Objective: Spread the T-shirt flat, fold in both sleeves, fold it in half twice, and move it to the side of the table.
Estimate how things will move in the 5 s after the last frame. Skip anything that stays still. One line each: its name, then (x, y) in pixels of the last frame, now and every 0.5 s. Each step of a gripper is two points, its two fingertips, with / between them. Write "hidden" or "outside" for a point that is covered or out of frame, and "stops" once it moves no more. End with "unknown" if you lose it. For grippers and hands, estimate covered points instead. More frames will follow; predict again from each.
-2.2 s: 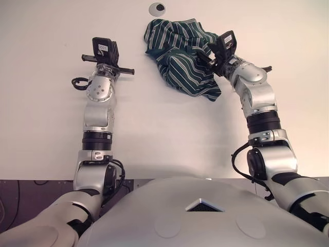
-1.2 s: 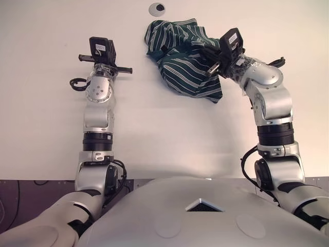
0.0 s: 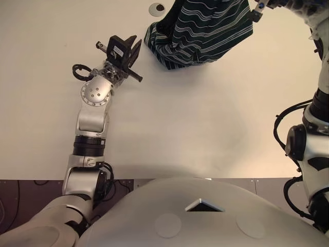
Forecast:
green striped T-shirt: (199, 28) (206, 37) (206, 34) (204, 37) (205, 38) (197, 31) (182, 19) (167, 7) (172, 70) (179, 120) (179, 119)
left gripper: (136, 35)/(141, 40) (149, 31)/(156, 43) (159, 39)/(166, 51) (161, 49)/(164, 57) (166, 50)/(168, 54) outside outside outside outside (125, 135)/(127, 143) (140, 70)/(143, 74)
right gripper: outside (230, 1)/(231, 0) outside (217, 2)/(218, 0) (223, 2)/(225, 0) outside outside outside outside (216, 105)/(216, 100) (194, 33)/(196, 30)

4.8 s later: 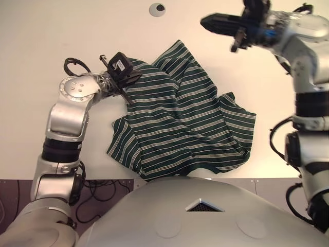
green striped T-shirt: (179, 120) (179, 119) (178, 112) (175, 108) (172, 103) stops
left gripper: (139, 70)/(142, 75) (141, 70)/(145, 73) (136, 67)/(140, 71) (134, 51)/(138, 55) (132, 35)/(137, 39) (118, 66)/(121, 70) (101, 109)/(103, 112) (105, 109)/(106, 113) (136, 111)/(137, 115) (139, 98)/(143, 103) (134, 92)/(137, 97)
right gripper: (200, 23)/(202, 20) (185, 49)/(189, 45) (199, 46)/(203, 43) (209, 40)/(213, 36) (220, 33)/(223, 29) (245, 37)/(248, 33) (275, 44)/(277, 40) (275, 52)/(277, 48) (261, 74)/(264, 70) (244, 117)/(248, 112) (236, 126)/(237, 123)

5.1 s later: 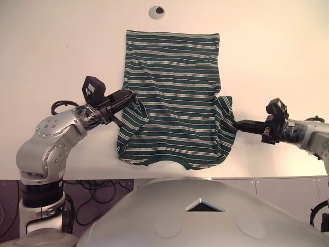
green striped T-shirt: (173, 102) (171, 100) (171, 100) (171, 100) (174, 106) (181, 103) (182, 80) (182, 74) (180, 73) (174, 75) (169, 77)
left gripper: (132, 92)/(135, 96) (135, 91)/(139, 96) (134, 106)/(133, 116) (133, 122)/(127, 136) (132, 142)/(127, 154) (136, 120)/(136, 124) (143, 56)/(144, 60) (143, 39)/(146, 43) (140, 40)/(144, 44) (132, 71)/(134, 78) (123, 102)/(125, 111)
right gripper: (234, 126)/(235, 123) (195, 128)/(196, 124) (200, 138)/(200, 132) (205, 147)/(203, 139) (211, 160)/(209, 153) (221, 136)/(221, 132) (226, 74)/(227, 70) (220, 51)/(223, 47) (220, 57)/(224, 52) (220, 89)/(222, 81) (220, 121)/(221, 109)

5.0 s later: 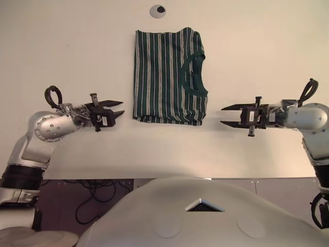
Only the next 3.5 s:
green striped T-shirt: (169, 77) (170, 78) (173, 90) (172, 82) (170, 68) (192, 61) (214, 53) (227, 49)
left gripper: (123, 102)/(125, 111) (138, 106)/(139, 112) (141, 120)/(141, 124) (141, 78)/(143, 81) (141, 22)/(147, 24) (128, 26)/(133, 28) (115, 31)/(120, 31) (107, 34)/(112, 33)
right gripper: (220, 121)/(221, 109) (200, 121)/(200, 112) (208, 124)/(208, 119) (209, 81)/(212, 77) (208, 26)/(214, 22) (219, 36)/(223, 32) (229, 46)/(233, 42) (236, 52)/(239, 48)

